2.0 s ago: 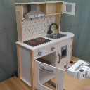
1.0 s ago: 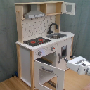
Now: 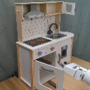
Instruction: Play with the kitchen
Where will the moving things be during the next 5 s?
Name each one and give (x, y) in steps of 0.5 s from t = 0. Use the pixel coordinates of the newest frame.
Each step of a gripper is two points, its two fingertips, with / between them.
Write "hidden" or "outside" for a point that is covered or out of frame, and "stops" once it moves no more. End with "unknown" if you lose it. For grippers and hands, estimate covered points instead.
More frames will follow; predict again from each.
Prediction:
white robot gripper: (60, 64)/(65, 63) (59, 66)/(63, 65) (58, 68)/(61, 68) (57, 70)/(60, 72) (56, 72)/(58, 76) (55, 73)/(57, 79) (55, 75)/(57, 82) (55, 77)/(57, 86) (55, 78)/(56, 88) (55, 80)/(55, 89) (55, 83)/(55, 89)

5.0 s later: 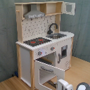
white oven door with window: (49, 80) (49, 80) (49, 80) (49, 80) (50, 79) (50, 77) (51, 75) (50, 73) (49, 71) (47, 70) (46, 69)
white robot gripper: (55, 83)/(55, 89) (55, 84)/(55, 89) (55, 84)/(55, 89) (56, 84)/(55, 89) (57, 82)/(56, 86) (58, 79)/(58, 81) (60, 75)/(60, 76) (59, 70)/(59, 71) (58, 66)/(58, 68) (57, 65)/(57, 67) (55, 63)/(56, 66)

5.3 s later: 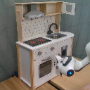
white robot gripper: (54, 62)/(55, 65) (55, 61)/(56, 66) (56, 60)/(57, 68) (56, 58)/(57, 66) (56, 57)/(58, 64) (57, 56)/(58, 63) (56, 56)/(58, 62) (55, 55)/(58, 61) (52, 54)/(56, 58) (50, 53)/(54, 56) (50, 52)/(55, 54)

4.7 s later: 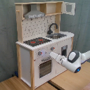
white robot gripper: (49, 53)/(54, 55) (51, 51)/(55, 53) (52, 49)/(56, 52) (53, 48)/(58, 51) (55, 47)/(59, 51) (56, 46)/(60, 51) (58, 46)/(60, 51) (58, 46)/(60, 51) (58, 46)/(60, 51) (56, 46)/(58, 52) (54, 46)/(56, 52)

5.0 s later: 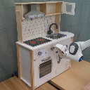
white robot gripper: (54, 46)/(56, 52) (52, 46)/(54, 51) (51, 47)/(53, 51) (51, 47)/(53, 50) (51, 48)/(53, 50) (51, 48)/(54, 49) (50, 49)/(54, 48) (51, 49)/(54, 48) (51, 50)/(54, 48) (51, 50)/(54, 48) (50, 50)/(55, 48)

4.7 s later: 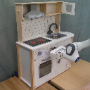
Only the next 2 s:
white robot gripper: (51, 50)/(55, 48) (50, 51)/(55, 48) (51, 52)/(56, 49) (52, 53)/(57, 51) (53, 54)/(59, 51)

